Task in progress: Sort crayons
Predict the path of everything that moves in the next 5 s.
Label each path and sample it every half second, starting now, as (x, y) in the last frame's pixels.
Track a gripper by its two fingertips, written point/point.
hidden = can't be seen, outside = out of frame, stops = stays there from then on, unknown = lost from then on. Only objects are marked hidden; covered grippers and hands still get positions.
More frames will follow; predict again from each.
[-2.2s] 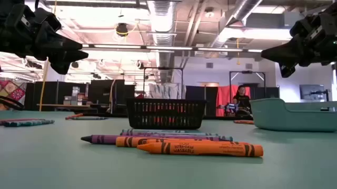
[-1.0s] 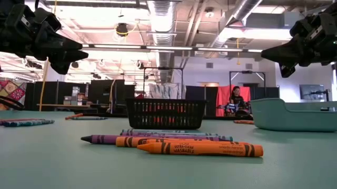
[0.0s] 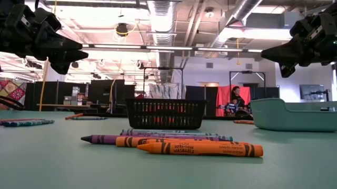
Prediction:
robot's left gripper: (86, 56)/(81, 49) (86, 56)/(81, 49) (86, 56)/(81, 49) (87, 56)/(81, 49) (87, 55)/(82, 49) (90, 54)/(88, 45) (83, 58)/(87, 53) (96, 53)/(99, 48) (111, 68)/(115, 66) (110, 85)/(114, 85) (112, 90)/(116, 90)
robot's right gripper: (262, 56)/(262, 56) (262, 55)/(262, 55) (262, 55)/(262, 55) (262, 55)/(262, 55) (262, 55)/(262, 55) (259, 51)/(259, 51) (251, 56)/(251, 56) (241, 58)/(242, 59) (256, 85)/(262, 85) (266, 110)/(275, 109) (265, 117)/(272, 116)

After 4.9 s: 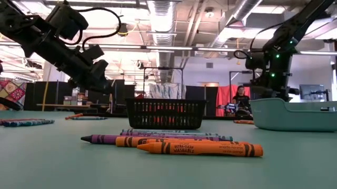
orange crayon: hidden hidden hidden hidden (220, 85) (179, 79) (170, 83) (168, 82) hidden hidden hidden
robot's left gripper: (110, 92)/(114, 92) (114, 87)/(118, 86) (114, 87)/(118, 86) (114, 87)/(118, 86) (114, 87)/(119, 86) (114, 87)/(118, 86) (114, 87)/(118, 87) (114, 92)/(117, 91) stops
robot's right gripper: (265, 115)/(274, 114) (269, 120)/(273, 119) (272, 125)/(275, 124) (267, 112)/(268, 112) (216, 79)/(216, 79) (181, 80)/(181, 80) (170, 81)/(171, 81) (171, 81)/(171, 81) (169, 78)/(175, 82) (195, 54)/(200, 56) (226, 17)/(226, 23)

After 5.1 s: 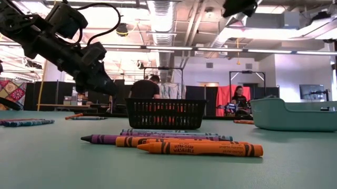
purple crayon: (131, 140) (131, 140) (131, 140) (131, 140) (131, 140) (132, 135) (133, 130) (135, 125) (152, 65) (163, 81) hidden
orange crayon: (201, 149) (201, 149) (201, 149) (201, 149) (201, 149) (202, 151) (204, 153) (206, 155) (213, 166) (216, 169) (216, 169)
orange crayon: (199, 145) (199, 145) (199, 145) (199, 145) (199, 145) (201, 147) (203, 149) (205, 151) (212, 156) (216, 161) (216, 161)
orange crayon: (170, 142) (170, 142) (170, 142) (170, 142) (170, 142) (169, 144) (168, 146) (167, 148) stops
robot's left gripper: (115, 94)/(118, 91) (105, 96)/(104, 90) (82, 66)/(77, 58) (78, 85)/(48, 79) (126, 125)/(108, 128) (108, 141)/(89, 147) (101, 144)/(94, 146) (100, 135)/(99, 136) (132, 68)/(132, 68) (149, 84)/(149, 84) (150, 86)/(150, 85)
robot's right gripper: (223, 8)/(223, 16) (217, 22)/(215, 30) outside (218, 17)/(215, 22) (229, 12)/(222, 18) (229, 14)/(222, 20) (223, 18)/(218, 23) (221, 4)/(215, 10) outside/(242, 5) outside/(256, 21) (261, 19)/(245, 35)

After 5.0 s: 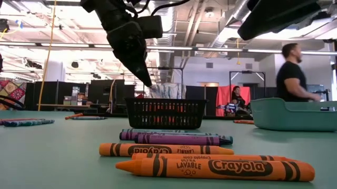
robot's left gripper: (150, 86)/(150, 85) (138, 77)/(137, 76) (129, 31)/(126, 29) (116, 16)/(112, 13) (95, 16)/(89, 8) (93, 21)/(86, 13) (93, 21)/(86, 13) (93, 21)/(86, 13) (92, 24)/(85, 16) stops
robot's right gripper: (261, 19)/(245, 35) (271, 26)/(255, 43) outside/(332, 69) outside outside outside outside outside outside outside outside

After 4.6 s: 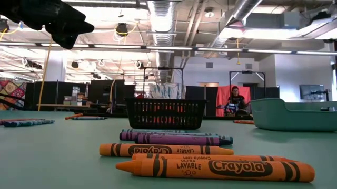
robot's left gripper: (92, 26)/(85, 18) (92, 26)/(85, 18) (92, 26)/(85, 19) (91, 30)/(84, 22) (90, 33)/(83, 26) (81, 46)/(73, 38) (52, 90)/(55, 87) (52, 104)/(56, 103) (49, 120)/(54, 120) (46, 125)/(51, 125) (48, 125)/(53, 126)
robot's right gripper: outside outside outside (304, 77)/(303, 77) (308, 89)/(305, 88) (315, 87)/(310, 86) (297, 78)/(292, 76) (237, 31)/(234, 30) (233, 42)/(230, 41) (240, 45)/(237, 45) (240, 40)/(238, 39)

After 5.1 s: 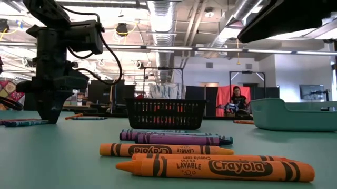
orange crayon: (216, 169) (237, 169) (246, 169) stops
orange crayon: (216, 161) (236, 162) (244, 162) stops
orange crayon: (166, 151) (181, 151) (187, 151) stops
purple crayon: (182, 140) (193, 140) (197, 140) stops
teal crayon: (33, 123) (70, 108) (127, 86) (194, 72) (255, 78) (292, 82) hidden hidden hidden hidden hidden
black plastic basket: (166, 113) (171, 114) stops
robot's left gripper: (49, 126)/(53, 126) (77, 116)/(78, 115) (154, 50)/(155, 49) (217, 53)/(218, 52) (289, 49)/(290, 48) (295, 69)/(296, 68) (285, 73)/(293, 67) (177, 51)/(180, 47) (104, 54)/(106, 54) (110, 46)/(103, 39) (103, 25)/(90, 14)
robot's right gripper: (240, 40)/(238, 39) (242, 39)/(239, 37) (244, 36)/(241, 34) outside outside outside outside outside outside outside outside

